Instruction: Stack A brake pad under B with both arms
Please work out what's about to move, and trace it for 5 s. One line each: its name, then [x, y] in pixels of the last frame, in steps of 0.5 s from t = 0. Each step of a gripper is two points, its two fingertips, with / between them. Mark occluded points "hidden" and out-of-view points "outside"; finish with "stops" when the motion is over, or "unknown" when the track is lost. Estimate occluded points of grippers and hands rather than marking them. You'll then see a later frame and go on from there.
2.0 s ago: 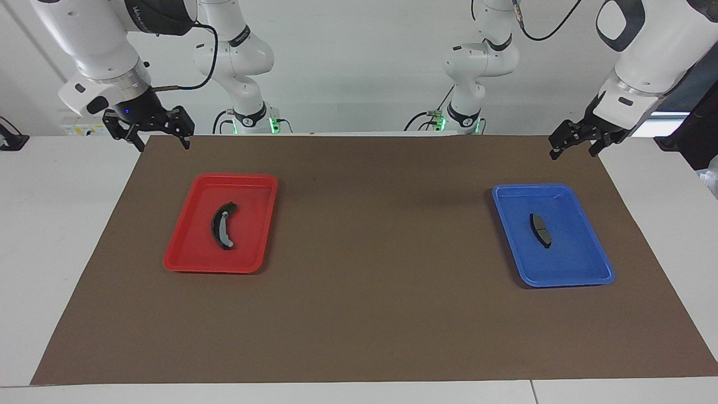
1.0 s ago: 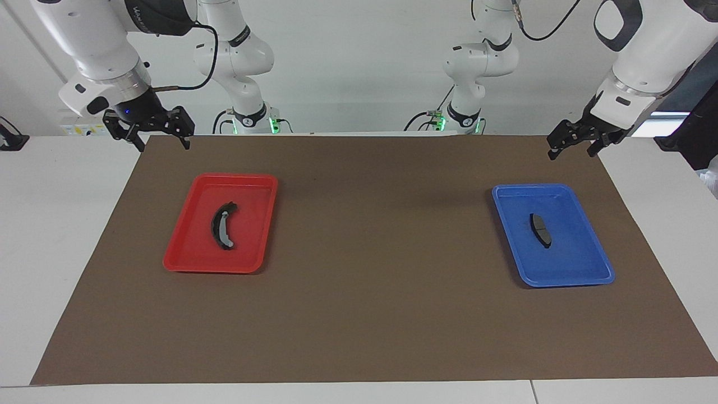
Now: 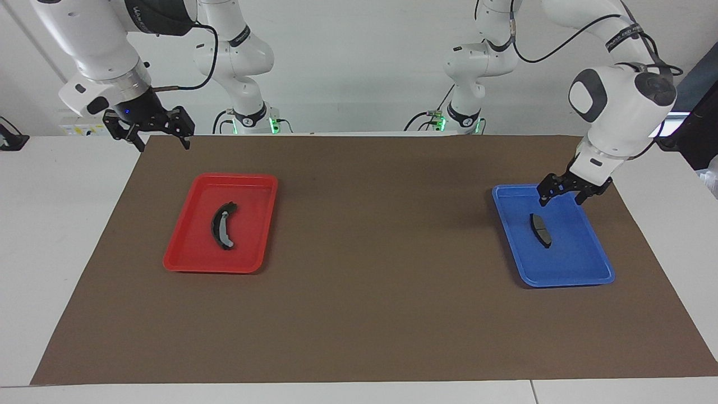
small dark brake pad: [541, 230] [541, 230] [541, 230] [541, 230] [544, 230] [544, 230] [487, 230] [427, 226] [405, 226] [393, 227] [393, 228]
robot's left gripper: [547, 202]/[580, 200] [539, 227]/[569, 225] [530, 233]/[558, 230] [527, 231]/[550, 229] [533, 229]/[545, 228] [539, 227]/[551, 226] [483, 228]/[496, 227] [417, 223]/[430, 223] [389, 226]/[401, 226] [384, 225]/[399, 226] [388, 225]/[418, 225]

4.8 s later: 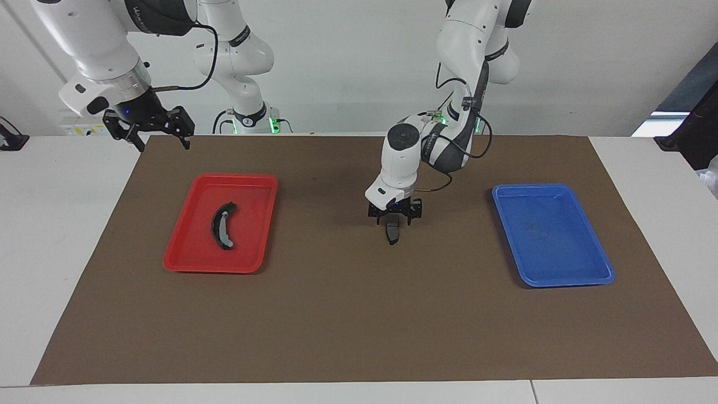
curved black and grey brake pad: [223, 226] [223, 226] [223, 226] [223, 226] [223, 225] [223, 225] [299, 218] [370, 223] [387, 226] stops
robot's left gripper: [379, 224]/[406, 224] [421, 223]/[453, 222] [497, 206]/[531, 205] [545, 175]/[582, 172] [565, 159]/[601, 155] stops
robot's right gripper: [143, 148]/[185, 146] [143, 148]/[185, 146] [175, 180]/[214, 176] [198, 222]/[231, 219] [200, 230]/[226, 228] [209, 230]/[223, 229] [285, 219]/[300, 217] [371, 227]/[384, 225] [373, 231]/[386, 230] [375, 229]/[388, 228] [371, 226]/[396, 224]

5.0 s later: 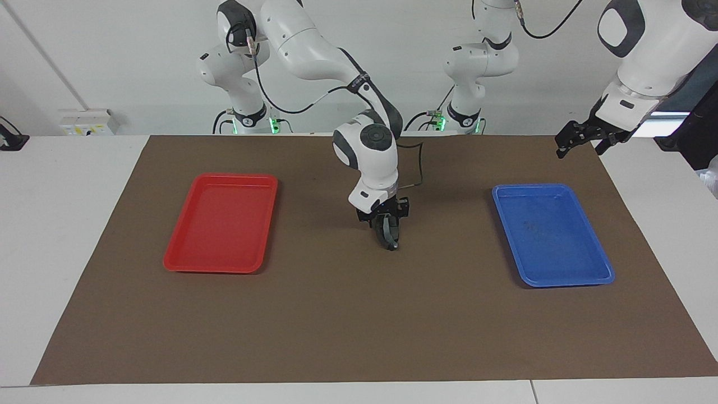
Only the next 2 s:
robot's right gripper: [372, 227]/[395, 225] [308, 219]/[342, 220] [165, 173]/[203, 174] [139, 144]/[178, 146] [137, 147]/[176, 148]

